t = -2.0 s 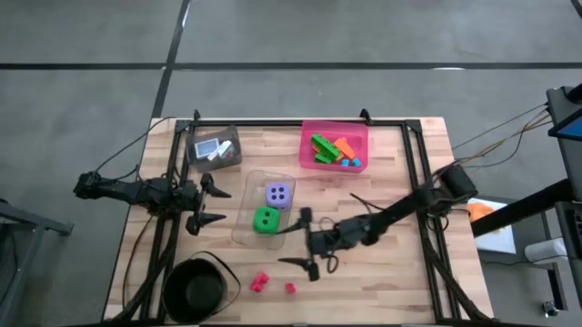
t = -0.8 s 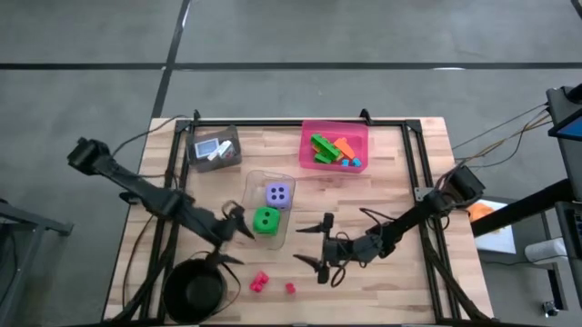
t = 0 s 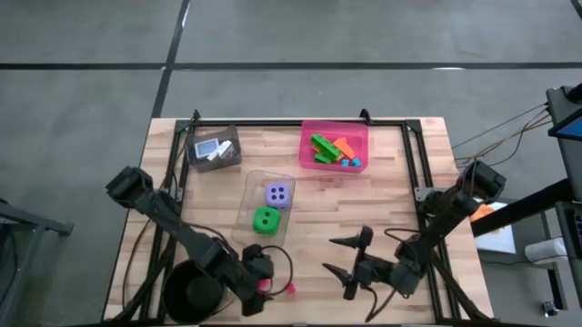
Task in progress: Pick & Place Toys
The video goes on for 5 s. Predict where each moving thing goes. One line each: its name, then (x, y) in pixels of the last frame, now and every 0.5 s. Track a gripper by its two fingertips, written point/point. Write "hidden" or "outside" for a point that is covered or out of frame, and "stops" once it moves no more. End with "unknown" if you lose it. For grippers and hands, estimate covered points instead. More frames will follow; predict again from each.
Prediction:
large pink toy block: (259, 282) (259, 282) (259, 282) (259, 282) (260, 282) (267, 279) (278, 273) (289, 267) (293, 269) stops
robot's left gripper: (271, 272)/(272, 299) (263, 275)/(272, 297) (255, 269)/(266, 290) (252, 270)/(263, 287) (255, 275)/(260, 283) (264, 274)/(267, 283) (287, 272)/(288, 284) (292, 259)/(294, 270) (295, 262)/(297, 273) (298, 265)/(299, 276) (298, 267)/(299, 279)
robot's right gripper: (322, 262)/(328, 240) (335, 276)/(342, 253) (335, 275)/(342, 253) (335, 275)/(342, 253) (335, 275)/(342, 253) (332, 277)/(338, 255) (314, 285)/(315, 262) (302, 284)/(299, 261) (299, 280)/(297, 257) (299, 278)/(297, 257) (299, 275)/(298, 264)

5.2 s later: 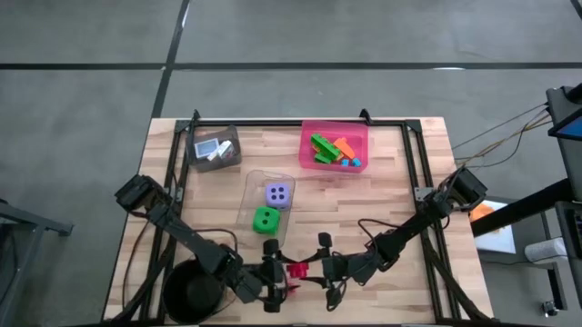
large pink toy block: (297, 270) (299, 272) (298, 272) (293, 263) (287, 250) (284, 225) (303, 205) (321, 178) (332, 150) (336, 153) (338, 155)
robot's left gripper: (298, 263)/(299, 286) (296, 267)/(293, 297) (261, 241)/(252, 269) (242, 217)/(234, 242) stops
robot's right gripper: (299, 275)/(298, 264) (301, 279)/(299, 267) (300, 279)/(299, 267) (299, 280)/(297, 269) (289, 257)/(289, 246) (278, 228)/(278, 217) (305, 217)/(306, 207) (319, 175)/(324, 168) (329, 151)/(335, 146) (329, 152)/(337, 146) (321, 157)/(335, 146)

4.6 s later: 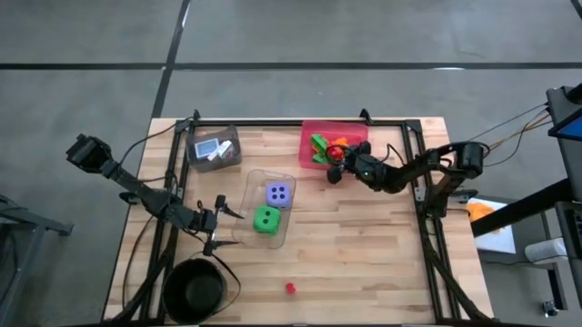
small pink toy block: (290, 288) (290, 288) (290, 288) (290, 288) hidden hidden hidden hidden hidden hidden (192, 259)
robot's right gripper: (328, 154)/(338, 146) (320, 159)/(333, 146) (308, 202)/(311, 187) (301, 268)/(301, 250) (289, 292)/(291, 274) (285, 297)/(290, 280) (289, 293)/(295, 276) (289, 291)/(295, 275) (286, 290)/(293, 274) (290, 284)/(292, 277) (291, 282)/(291, 282)

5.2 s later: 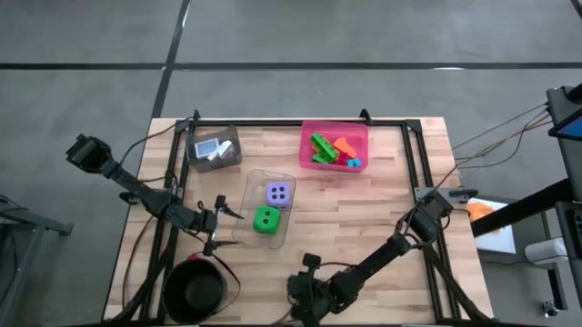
robot's left gripper: (244, 220)/(238, 243) (244, 220)/(238, 243) (243, 221)/(238, 244) (236, 225)/(225, 252) (234, 224)/(221, 249) (235, 225)/(223, 249) (235, 225)/(224, 249) (238, 207)/(236, 229) (237, 212)/(237, 233) stops
robot's right gripper: (290, 280)/(290, 280) outside outside (325, 306)/(325, 306) (331, 286)/(331, 286) (335, 268)/(335, 267) (333, 253)/(333, 253) (330, 243)/(330, 243) stops

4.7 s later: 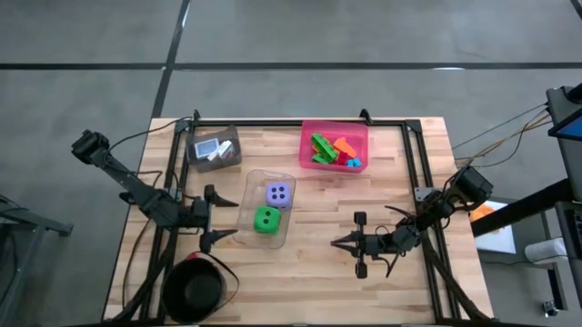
robot's left gripper: (238, 206)/(238, 231) (239, 210)/(236, 236) (239, 211)/(236, 237) (239, 210)/(236, 236) (232, 204)/(228, 230) (218, 224)/(203, 247) (216, 228)/(200, 250) (212, 230)/(198, 250) (207, 221)/(201, 241) (201, 220)/(200, 240) (199, 223)/(199, 244)

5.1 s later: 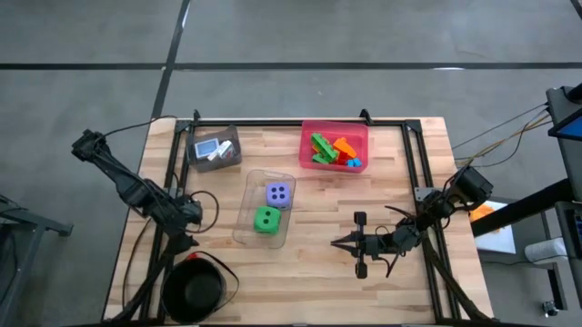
robot's left gripper: (199, 223)/(199, 244) (194, 232)/(188, 253) (193, 234)/(185, 255) (193, 235)/(183, 256) (197, 240)/(190, 261) (209, 242)/(203, 263) (203, 235)/(199, 256) (199, 226)/(195, 248) (196, 231)/(193, 252) (196, 238)/(193, 259) (193, 240)/(191, 261)
robot's right gripper: (330, 243)/(330, 243) (330, 243)/(330, 243) (323, 240)/(323, 240) (322, 241)/(322, 241) (322, 241)/(322, 241) (322, 241)/(322, 241) (323, 234)/(323, 234) (324, 223)/(324, 223) (324, 225)/(324, 224) stops

